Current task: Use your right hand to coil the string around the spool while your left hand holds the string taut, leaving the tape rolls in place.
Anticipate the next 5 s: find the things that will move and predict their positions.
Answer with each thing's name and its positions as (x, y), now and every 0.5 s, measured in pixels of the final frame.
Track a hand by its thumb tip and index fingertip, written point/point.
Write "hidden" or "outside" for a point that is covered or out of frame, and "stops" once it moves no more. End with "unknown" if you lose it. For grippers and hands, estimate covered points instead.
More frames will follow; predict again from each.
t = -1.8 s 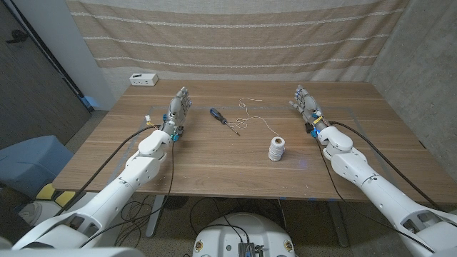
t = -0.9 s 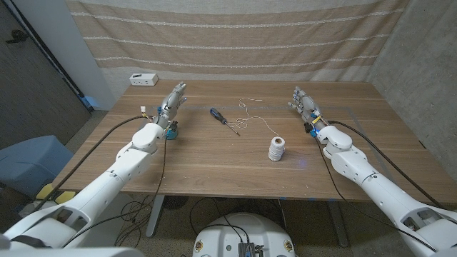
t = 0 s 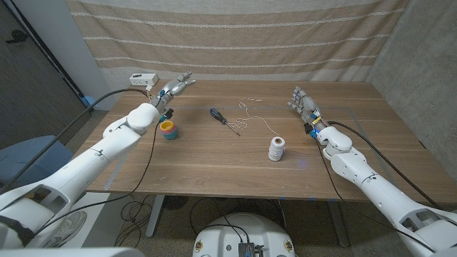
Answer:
left robot hand: (195, 81)/(191, 73) (202, 82)/(198, 72) (208, 83)/(205, 71) (210, 89)/(211, 77) (212, 95)/(216, 83) (212, 101)/(218, 90) (211, 106)/(217, 94) (211, 111)/(218, 98) (211, 114)/(220, 103) (213, 117)/(222, 108) (214, 119)/(223, 111)

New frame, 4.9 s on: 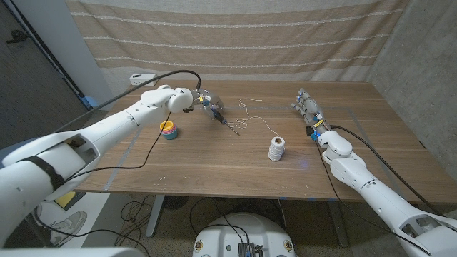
black and blue screwdriver: (222, 119) (223, 119) (223, 119) (223, 120) (221, 111) (218, 105) stops
left robot hand: (214, 119)/(223, 111) (214, 119)/(222, 112) (214, 119)/(222, 113) (213, 120)/(222, 114) (212, 113)/(220, 107) (209, 107)/(217, 101) (207, 105)/(215, 98) stops
right robot hand: (292, 104)/(301, 89) (292, 104)/(301, 89) (292, 104)/(301, 89) (292, 105)/(300, 89) (294, 107)/(296, 92) (293, 113)/(287, 100) (292, 118)/(282, 108) (285, 121)/(279, 117) (279, 126)/(277, 121) (275, 132)/(276, 125) (271, 138)/(275, 128)

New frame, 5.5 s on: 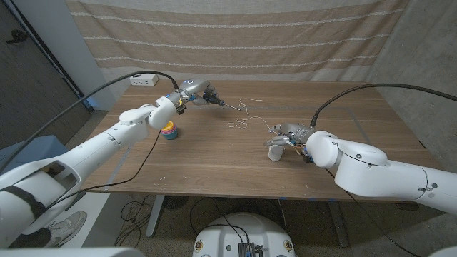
spool of white string: (276, 148) (276, 151) (276, 150) (276, 146) (271, 133) (257, 120) (245, 106) (237, 93) (228, 80) (232, 73) (245, 74)
right robot hand: (266, 144)/(269, 131) (270, 146)/(267, 138) (270, 146)/(270, 138) (272, 143)/(271, 134) (268, 132)/(268, 124) (258, 120)/(258, 111) (247, 107)/(247, 97) (239, 93)/(239, 83) (230, 79)/(231, 70) (234, 72)/(236, 63) (246, 73)/(249, 64)

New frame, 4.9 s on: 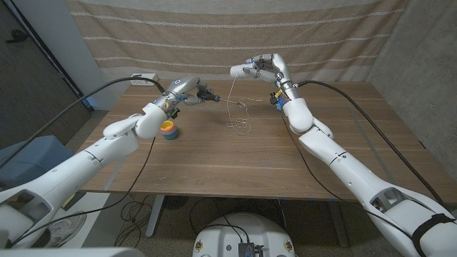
black and blue screwdriver: (213, 98) (211, 91) (210, 85) (210, 83) (211, 82) (214, 85) (216, 89) (218, 93) (220, 95) (221, 95) (221, 90)
spool of white string: (243, 71) (253, 86) (263, 101) (260, 110) (254, 117) (245, 111) (241, 100) (241, 82) (247, 68) (256, 69) (263, 79)
left robot hand: (204, 101)/(211, 92) (202, 95)/(209, 86) (200, 90)/(207, 80) (200, 88)/(207, 78) (202, 86)/(208, 77) (204, 88)/(211, 81) (207, 92)/(214, 85) (208, 96)/(216, 89) (210, 98)/(217, 90) (211, 98)/(218, 89) (211, 94)/(216, 85)
right robot hand: (244, 70)/(247, 61) (254, 84)/(257, 76) (263, 99)/(267, 92) (262, 107)/(264, 100) (258, 114)/(258, 106) (253, 106)/(250, 99) (253, 95)/(246, 88) (253, 79)/(247, 71) (257, 66)/(255, 59) (264, 66)/(265, 61) (269, 76)/(271, 72)

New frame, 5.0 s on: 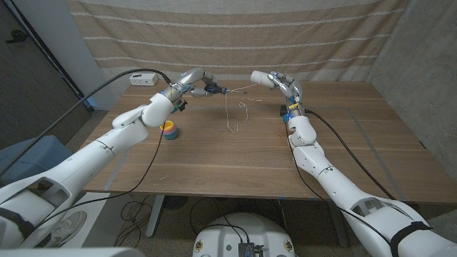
black and blue screwdriver: (221, 90) (218, 86) (217, 82) (215, 79) (215, 79) (216, 84) (218, 88) (221, 91) (220, 91) (220, 88) (219, 86)
spool of white string: (263, 79) (271, 93) (269, 105) (262, 115) (253, 116) (248, 106) (244, 90) (243, 76) (246, 70) (253, 80) (259, 89)
left robot hand: (211, 94)/(216, 85) (208, 89)/(215, 80) (207, 86)/(214, 77) (206, 83)/(213, 74) (206, 82)/(213, 75) (206, 86)/(214, 79) (208, 91)/(216, 83) (211, 94)/(218, 86) (210, 94)/(218, 85) (210, 92)/(216, 83) (209, 89)/(215, 81)
right robot hand: (269, 76)/(271, 72) (276, 90)/(278, 86) (273, 101)/(274, 98) (267, 111)/(266, 106) (261, 110)/(256, 105) (260, 101)/(253, 95) (257, 86)/(250, 79) (253, 72)/(249, 65) (254, 67)/(253, 60) (259, 76)/(259, 70) (264, 85)/(265, 80)

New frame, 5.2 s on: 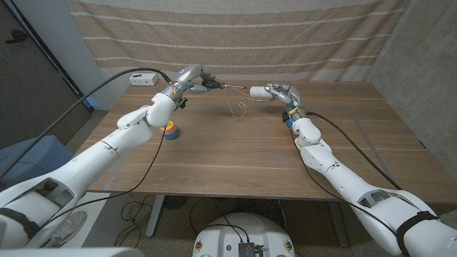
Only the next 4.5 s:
spool of white string: (262, 93) (263, 107) (259, 112) (254, 110) (252, 103) (252, 91) (248, 78) (247, 69) (250, 67) (254, 69)
right robot hand: (266, 89)/(268, 84) (266, 102)/(268, 98) (264, 108)/(263, 103) (263, 105)/(258, 99) (262, 97)/(256, 91) (264, 86)/(258, 79) (260, 74)/(254, 67) (256, 66)/(252, 59) (258, 63)/(256, 57) (261, 65)/(261, 59)

